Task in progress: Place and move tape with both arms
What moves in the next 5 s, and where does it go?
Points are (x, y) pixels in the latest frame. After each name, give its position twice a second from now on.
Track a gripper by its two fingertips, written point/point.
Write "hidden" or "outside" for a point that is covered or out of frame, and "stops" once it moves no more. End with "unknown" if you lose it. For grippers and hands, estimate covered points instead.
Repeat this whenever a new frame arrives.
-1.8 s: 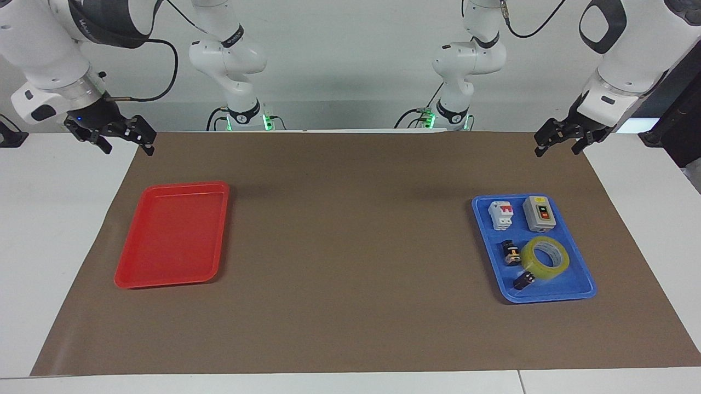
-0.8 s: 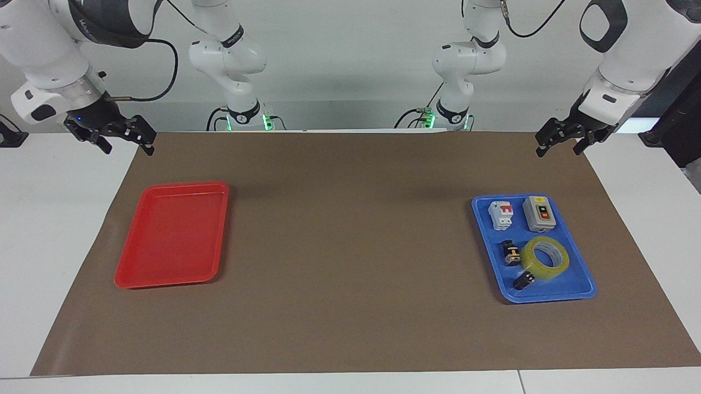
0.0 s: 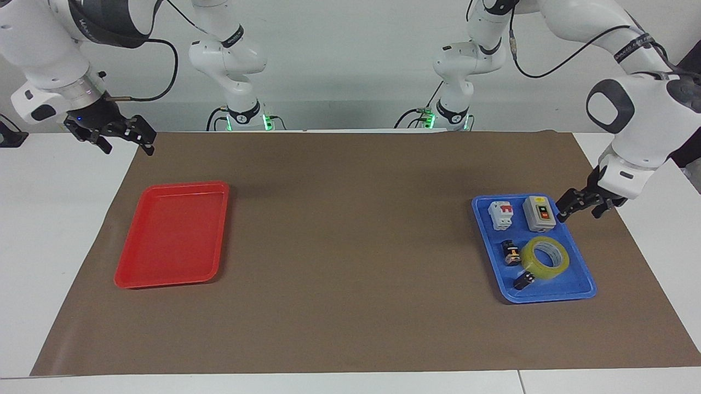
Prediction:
yellow tape roll: (544, 257) (544, 257) (544, 257) (546, 254) (554, 236) (493, 236) (411, 232) (355, 229) (338, 228) stops
robot's left gripper: (565, 220)/(597, 215) (562, 256)/(593, 252) (545, 258)/(573, 254) (551, 256)/(562, 254) (567, 236)/(574, 235) (508, 234)/(514, 233) (413, 229)/(419, 227) (365, 229)/(371, 227) (347, 228)/(355, 227) (363, 214)/(393, 208) (457, 207)/(488, 201)
robot's right gripper: (109, 150)/(149, 152) (109, 150)/(149, 152) (109, 150)/(149, 152) (109, 150)/(149, 152) (109, 150)/(149, 152) (109, 150)/(149, 152) (109, 150)/(149, 152) (109, 150)/(149, 152) (109, 150)/(149, 152) (121, 152)/(161, 153) (193, 176)/(233, 173)

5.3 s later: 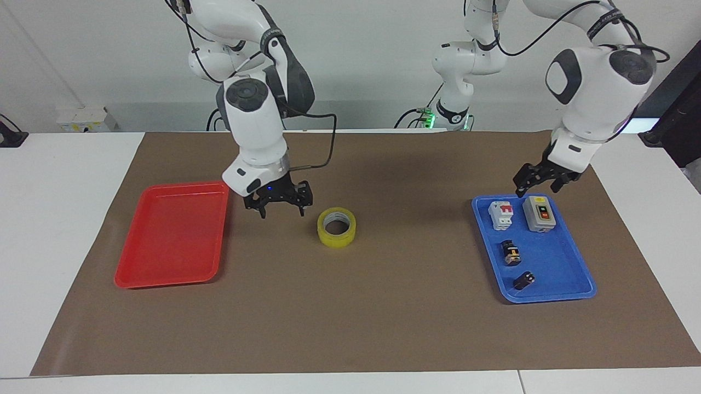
yellow tape roll: (336, 227) (336, 227) (336, 227) (332, 227) (293, 225) (207, 221) (175, 225) (178, 230) stops
robot's left gripper: (515, 197)/(547, 192) (552, 167)/(586, 163) (540, 147)/(573, 143) (544, 150)/(578, 148) stops
robot's right gripper: (263, 215)/(298, 213) (305, 235)/(336, 234) (306, 233)/(333, 231) (315, 230)/(326, 229) (289, 232)/(296, 232) (175, 224)/(183, 222) (152, 233)/(160, 231) (157, 238)/(164, 237) (155, 239)/(167, 236) (136, 232)/(171, 223) (119, 186)/(160, 178)

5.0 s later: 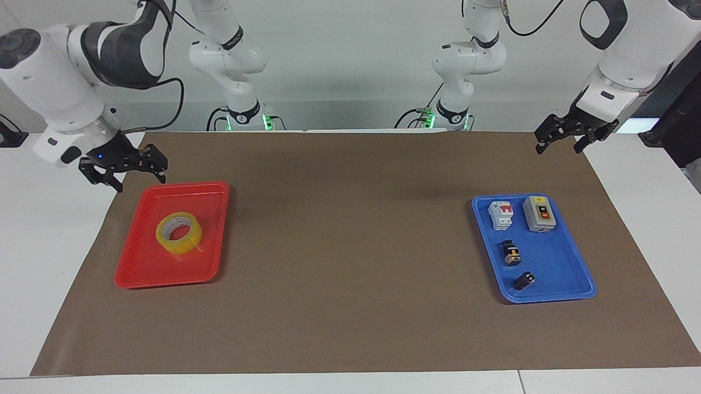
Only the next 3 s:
robot's right gripper: (121, 188)/(161, 180) (108, 147)/(150, 142) (101, 144)/(143, 140) (99, 144)/(142, 141) (99, 144)/(142, 141) (107, 145)/(149, 143) (104, 146)/(146, 144)

